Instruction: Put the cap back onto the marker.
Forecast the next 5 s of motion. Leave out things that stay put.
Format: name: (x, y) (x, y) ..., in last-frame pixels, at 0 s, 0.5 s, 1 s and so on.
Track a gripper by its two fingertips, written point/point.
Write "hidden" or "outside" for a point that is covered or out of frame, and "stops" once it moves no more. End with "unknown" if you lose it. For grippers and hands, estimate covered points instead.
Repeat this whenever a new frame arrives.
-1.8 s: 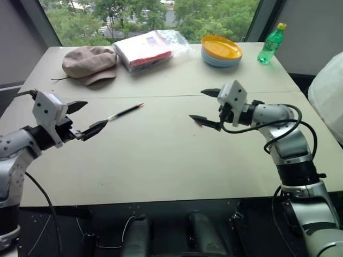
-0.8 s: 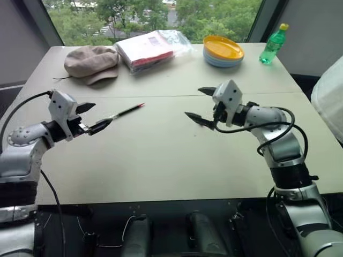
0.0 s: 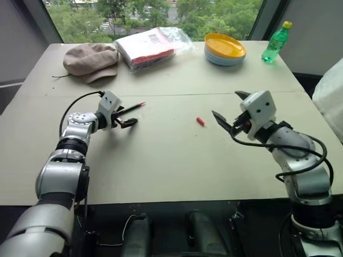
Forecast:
black marker with red tip: (128, 110) (128, 111) (131, 114) (135, 117) (143, 119) (152, 121) (150, 121) (144, 122) stops
left gripper: (124, 107)/(138, 120) (127, 107)/(141, 117) (130, 110)/(140, 116) (136, 113)/(139, 115) (144, 116)/(148, 118) (154, 118)/(157, 121) (152, 118)/(155, 122) (146, 119)/(149, 123) (144, 119)/(147, 123) (145, 119)/(148, 123) (147, 118)/(150, 122)
right gripper: (235, 92)/(212, 110) (253, 90)/(226, 108) (262, 88)/(233, 106) (260, 91)/(233, 109) (256, 93)/(231, 110) (242, 98)/(220, 112) (218, 113)/(199, 121) (204, 115)/(187, 123) (202, 113)/(186, 123) (204, 114)/(190, 126) (203, 118)/(192, 127)

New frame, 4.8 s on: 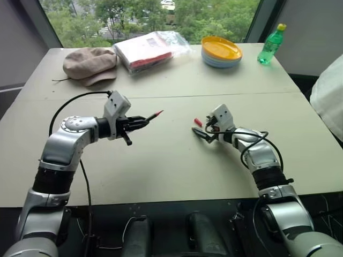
black marker with red tip: (145, 121) (145, 120) (146, 120) (150, 131) (154, 131) stops
red marker cap: (198, 122) (197, 122) (195, 124) (192, 132) (181, 132) (185, 131) (185, 132) (183, 131) (180, 131) (177, 132) (173, 132)
left gripper: (147, 118)/(150, 122) (147, 118)/(150, 122) (148, 118)/(151, 122) (153, 129)/(154, 133) (158, 129)/(159, 133) stops
right gripper: (206, 116)/(192, 127) (200, 120)/(192, 126) (197, 123)/(193, 126) (193, 130)/(192, 134) (183, 130)/(181, 134) (186, 129)/(185, 133) (188, 130)/(186, 134) (185, 129)/(184, 133) (182, 129)/(181, 134) (179, 130)/(178, 134) (176, 130)/(175, 134)

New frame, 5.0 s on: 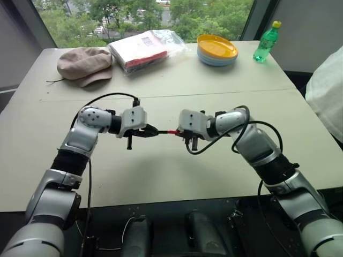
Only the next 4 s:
black marker with red tip: (155, 132) (155, 134) (154, 133) (154, 130) (153, 136) (133, 122) (112, 131) (106, 138) (104, 139)
red marker cap: (173, 132) (173, 134) (171, 133) (171, 130) (170, 134) (144, 114) (117, 120) (109, 127) (108, 129)
left gripper: (158, 131)/(159, 134) (159, 132)/(159, 136) (158, 131)/(158, 135) (158, 128)/(158, 132) (156, 134)/(156, 138) (133, 120)/(136, 123) (110, 130)/(115, 131) (100, 137)/(112, 138) (93, 138)/(115, 139)
right gripper: (176, 130)/(175, 134) (175, 132)/(174, 136) (173, 131)/(172, 135) (173, 128)/(172, 132) (177, 120)/(174, 138) (188, 118)/(182, 140) (187, 119)/(180, 141) (180, 122)/(175, 147) (179, 120)/(175, 146)

